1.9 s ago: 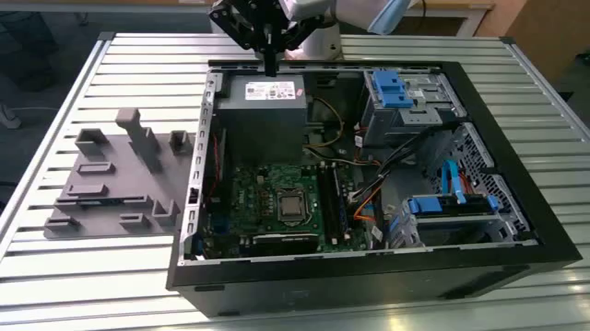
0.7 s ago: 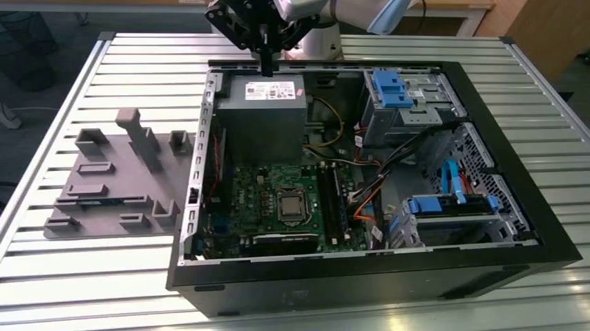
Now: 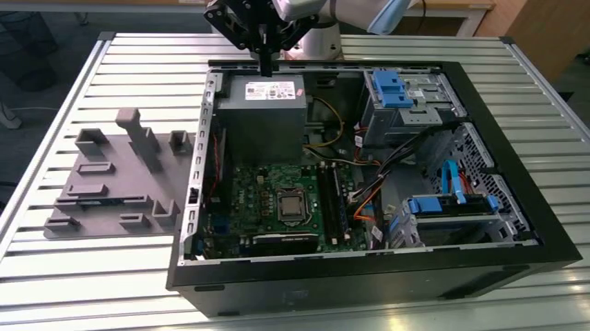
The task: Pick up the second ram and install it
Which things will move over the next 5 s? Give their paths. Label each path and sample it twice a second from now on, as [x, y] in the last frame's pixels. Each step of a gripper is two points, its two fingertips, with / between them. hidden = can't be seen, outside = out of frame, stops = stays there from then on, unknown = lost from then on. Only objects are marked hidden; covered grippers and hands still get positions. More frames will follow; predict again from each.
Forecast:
gripper: [268, 80]/[268, 79] [268, 80]/[267, 79] [266, 80]/[266, 80] [264, 80]/[263, 80] [260, 80]/[260, 80] [256, 80]/[256, 80] [254, 80]/[254, 80] [252, 80]/[251, 80] [250, 80]/[249, 80] stops

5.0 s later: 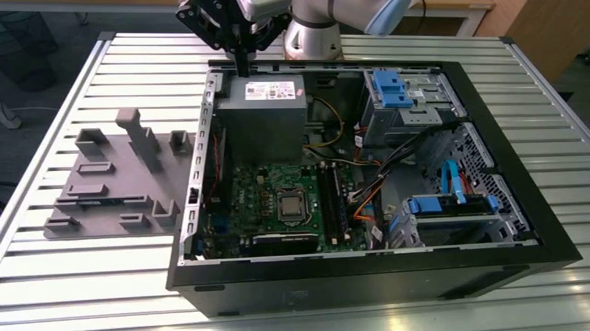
gripper: [246, 80]/[245, 80] [244, 80]/[243, 80] [242, 80]/[242, 80] [240, 80]/[239, 80] [239, 80]/[239, 80] [238, 80]/[238, 80] [238, 80]/[237, 80] [235, 80]/[235, 80] stops

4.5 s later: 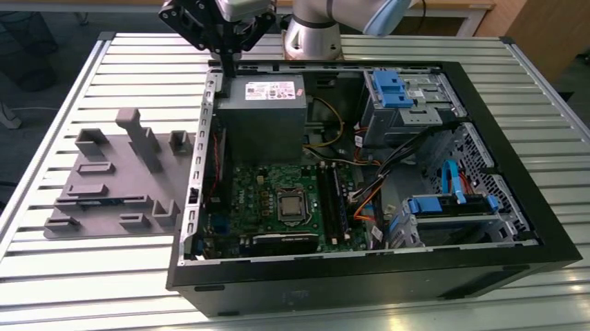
gripper: [233, 80]/[232, 80] [232, 80]/[231, 80] [230, 80]/[229, 80] [228, 80]/[227, 80] [225, 80]/[224, 80] [222, 80]/[222, 80] [220, 81]/[220, 80] [219, 81]/[218, 81] [217, 81]/[216, 81] stops

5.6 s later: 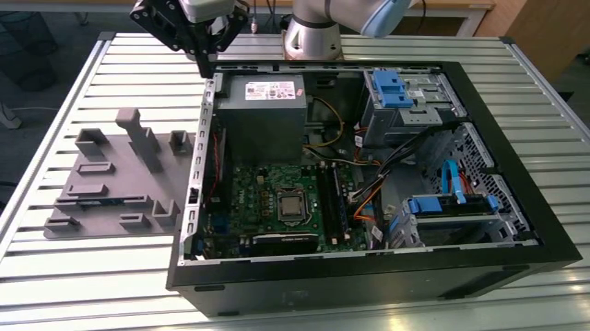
gripper: [211, 81]/[210, 81] [209, 81]/[209, 81] [208, 81]/[207, 81] [207, 81]/[207, 81] [206, 81]/[206, 81] [205, 81]/[205, 81] [204, 81]/[203, 81] [203, 81]/[203, 81] [202, 81]/[201, 81] [198, 81]/[197, 81] [194, 81]/[194, 81]

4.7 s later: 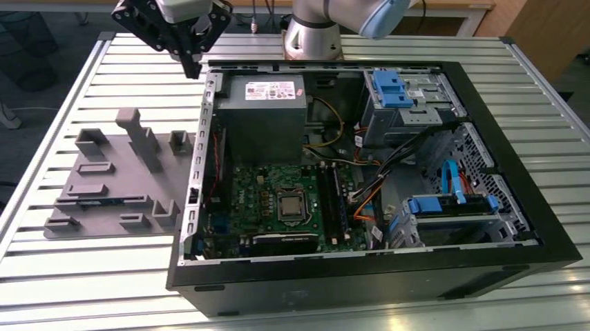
gripper: [196, 81]/[196, 81] [193, 81]/[193, 81] [191, 81]/[191, 81] [190, 81]/[190, 81] [189, 81]/[189, 81] [188, 81]/[187, 81] [186, 81]/[185, 81] [184, 81]/[184, 81] [182, 82]/[181, 82] [179, 82]/[179, 82] [177, 82]/[176, 82]

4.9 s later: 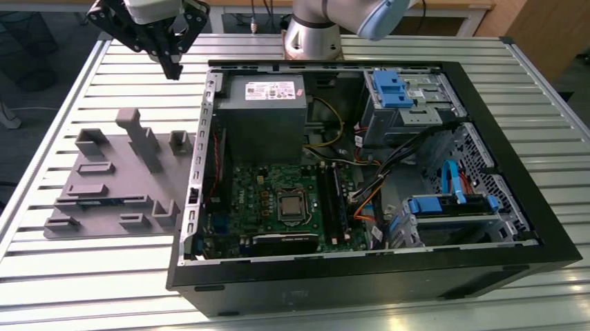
gripper: [177, 82]/[177, 82] [175, 82]/[175, 82] [173, 82]/[172, 82] [170, 82]/[170, 82] [163, 82]/[163, 82] [161, 82]/[160, 82] [158, 82]/[157, 82] [154, 82]/[154, 82] [151, 82]/[151, 82] [148, 82]/[148, 82] [144, 82]/[144, 82]

